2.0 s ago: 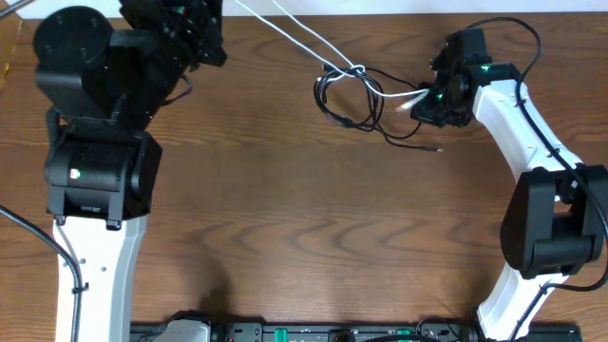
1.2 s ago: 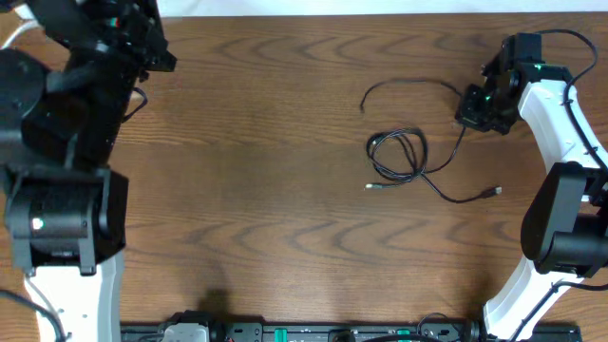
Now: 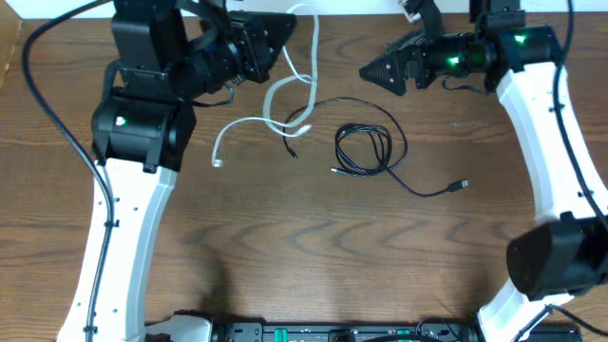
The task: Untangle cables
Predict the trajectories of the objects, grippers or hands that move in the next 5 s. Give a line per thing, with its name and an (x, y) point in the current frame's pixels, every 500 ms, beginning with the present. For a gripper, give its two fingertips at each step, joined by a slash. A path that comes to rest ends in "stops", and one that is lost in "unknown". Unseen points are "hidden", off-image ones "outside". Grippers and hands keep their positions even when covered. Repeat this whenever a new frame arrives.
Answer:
white cable: (282, 98) (338, 103) (317, 107) (350, 84) (467, 62) (572, 71) (593, 77) (586, 65) (582, 58) stops
robot's left gripper: (295, 20)/(297, 21) (312, 36)/(313, 37) (318, 45)/(319, 45) (301, 39)/(327, 44) (290, 41)/(321, 42) (293, 43)/(323, 42) (293, 43)/(324, 42) (291, 44)/(323, 46) (302, 60)/(335, 62) (349, 114)/(378, 118) (379, 143)/(402, 150)
robot's right gripper: (362, 72)/(386, 51) (353, 88)/(358, 50) (335, 73)/(336, 72) (351, 52)/(351, 52) outside outside outside outside (587, 4)/outside (522, 37)/(562, 58) (525, 55)/(564, 75)

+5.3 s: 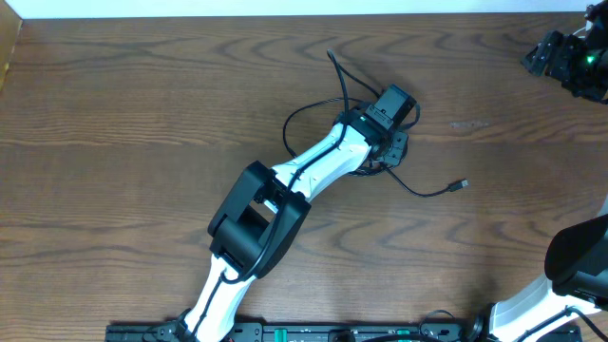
black cable with large USB plug: (379, 158) (379, 158) (379, 158) (374, 158) (370, 158) (370, 158) (370, 158) (370, 158) (370, 158) (369, 157) (425, 103)
black cable with small plugs: (356, 136) (356, 136) (356, 136) (353, 135) (349, 134) (349, 134) (349, 134) (349, 134) (349, 134) (347, 132) (405, 78)
robot's left gripper: (382, 145)/(400, 151) (379, 147)/(391, 151) (375, 155)/(387, 159) (374, 154)/(380, 156) (376, 103)/(378, 103) (318, 96)/(336, 97) (295, 93)/(313, 92) (295, 96)/(313, 95) (295, 96)/(313, 95) (297, 95)/(314, 94) (313, 84)/(334, 84)
robot's right gripper: (525, 57)/(563, 75) (525, 57)/(564, 75) (525, 58)/(564, 75) (526, 58)/(566, 75) (508, 53)/(543, 68) (418, 71)/(449, 76) (397, 118)/(418, 123) (386, 138)/(402, 141) (387, 145)/(394, 147) (385, 140)/(385, 140) (413, 24)/(413, 24)

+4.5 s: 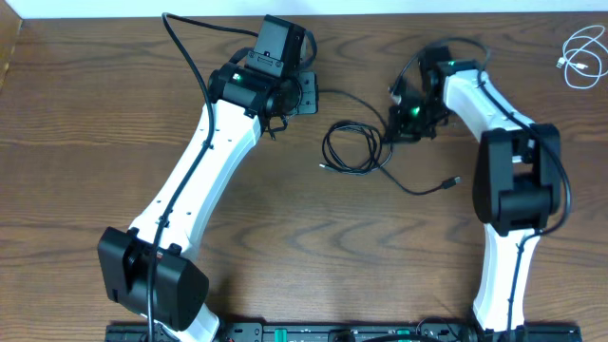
black cable with large USB plug: (369, 157) (429, 99) (415, 96) (405, 113) (406, 123) (381, 109) (282, 88) (265, 68) (291, 52) (295, 48) (298, 48)
black cable with small plugs: (347, 132) (410, 74) (413, 71) (413, 79) (412, 82) (414, 76) (359, 85) (315, 110) (319, 114) stops
robot's left gripper: (297, 95)/(314, 94) (314, 83)/(337, 83) (344, 79)/(374, 82) (352, 88)/(379, 96) (379, 112)/(397, 124) (354, 114)/(356, 114) (279, 57)/(281, 58) (255, 17)/(256, 17) outside outside outside
robot's right gripper: (385, 136)/(385, 136) (415, 22)/(415, 22) (413, 26)/(413, 26) (418, 25)/(418, 25) (416, 28)/(416, 28) (467, 22)/(467, 22) (539, 62)/(539, 62) (494, 63)/(503, 66) (395, 65)/(417, 56) (334, 63)/(357, 48) (308, 59)/(314, 55)

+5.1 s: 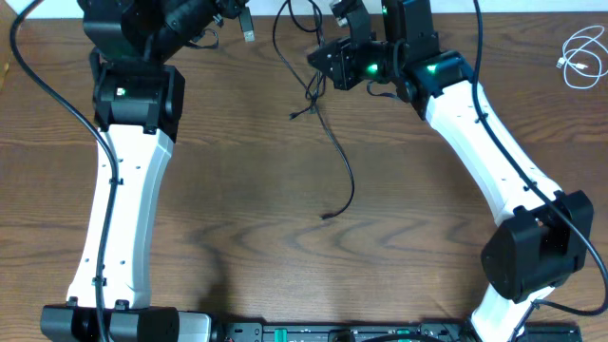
black cable with large USB plug: (298, 48) (326, 67) (343, 84) (332, 86) (300, 95) (263, 113) (235, 129) (245, 130) (250, 130) (263, 132) (289, 138)
black cable with small plugs: (322, 112) (355, 134) (377, 148) (412, 149) hidden hidden hidden (600, 162) (603, 154) (606, 165) (606, 165)
robot's left gripper: outside outside outside outside outside outside (171, 6)/(173, 5) (225, 17)/(226, 17) (242, 21)/(244, 21) (265, 29)/(267, 28) (390, 114)/(393, 114)
robot's right gripper: (313, 59)/(314, 59) (409, 91)/(409, 91) (432, 135)/(432, 135) (467, 156)/(467, 156) (473, 148)/(473, 148) (490, 74)/(490, 74) outside outside outside outside (596, 37)/outside

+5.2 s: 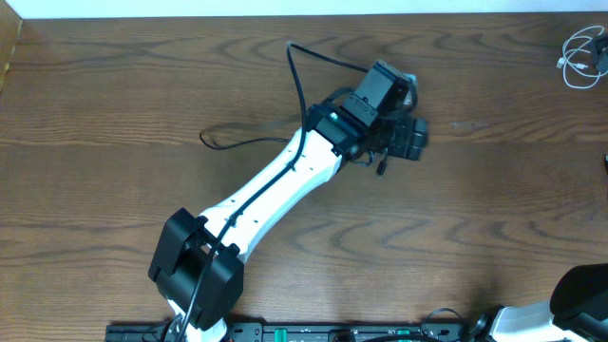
white cable: (582, 58) (582, 58) (582, 58) (582, 58) (582, 58) (582, 58) (582, 58) (582, 58) (600, 45) (604, 42) (604, 42)
black cable with large USB plug: (299, 141) (295, 173) (295, 173) (295, 173) (295, 173) (295, 171) (334, 142) (432, 75) (563, 85) (574, 101) (562, 91)
robot's left gripper: (393, 131)/(433, 141) (344, 80)/(390, 82) (222, 56)/(266, 40) stops
robot's right gripper: (597, 39)/outside (553, 40)/(595, 64) (400, 91)/(436, 85) (342, 139)/(359, 126) (341, 147)/(353, 136) (347, 144)/(352, 140) (373, 146)/(373, 146) (500, 47)/(500, 47) outside outside outside

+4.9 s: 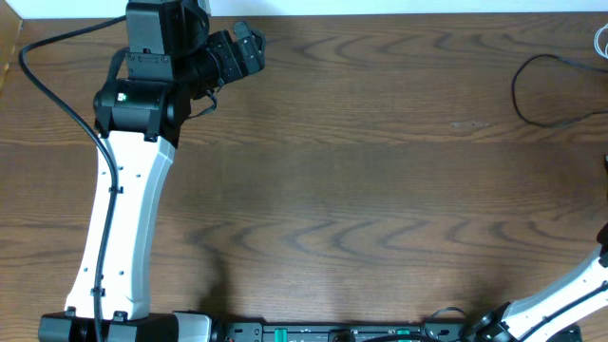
robot's left gripper: (220, 56)/(265, 39) (220, 58)/(265, 41) (220, 58)/(265, 41) (220, 58)/(265, 41) (220, 58)/(265, 41) (220, 58)/(265, 41) (220, 58)/(265, 41) (220, 58)/(265, 41) (220, 58)/(265, 41) (210, 57)/(257, 41) (175, 80)/(227, 69)
robot's right gripper: outside outside (509, 74)/(567, 75) (499, 110)/(560, 107) (505, 79)/(572, 69) (478, 119)/(547, 103) (451, 180)/(511, 169) (444, 195)/(497, 185) stops

